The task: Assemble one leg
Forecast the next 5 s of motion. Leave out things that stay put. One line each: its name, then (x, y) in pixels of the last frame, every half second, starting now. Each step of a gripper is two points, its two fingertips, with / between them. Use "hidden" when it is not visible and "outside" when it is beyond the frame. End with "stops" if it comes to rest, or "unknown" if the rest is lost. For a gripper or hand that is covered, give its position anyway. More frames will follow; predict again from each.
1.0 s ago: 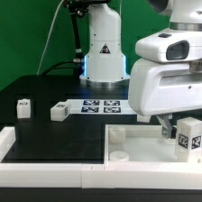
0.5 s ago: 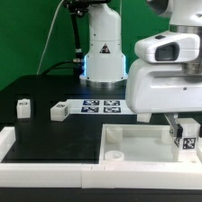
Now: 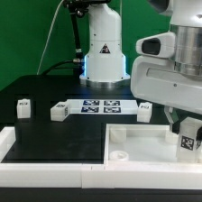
white table leg with tags: (189, 142) (190, 142) (190, 141) (190, 141) (190, 141) (190, 141) (191, 141) (190, 141) (190, 141) (187, 141) (183, 140)
white square tabletop: (150, 147) (150, 146) (150, 147) (150, 147) (150, 147) (150, 147) (150, 147) (150, 147) (150, 147) (148, 147) (146, 146)
gripper: (180, 134)/(198, 139) (180, 132)/(193, 140) (175, 130)/outside (169, 132)/outside (174, 132)/outside (174, 136)/(198, 126) (181, 140)/outside (184, 138)/(200, 131) (184, 138)/(197, 135) (179, 137)/(198, 137) (172, 134)/(190, 138)

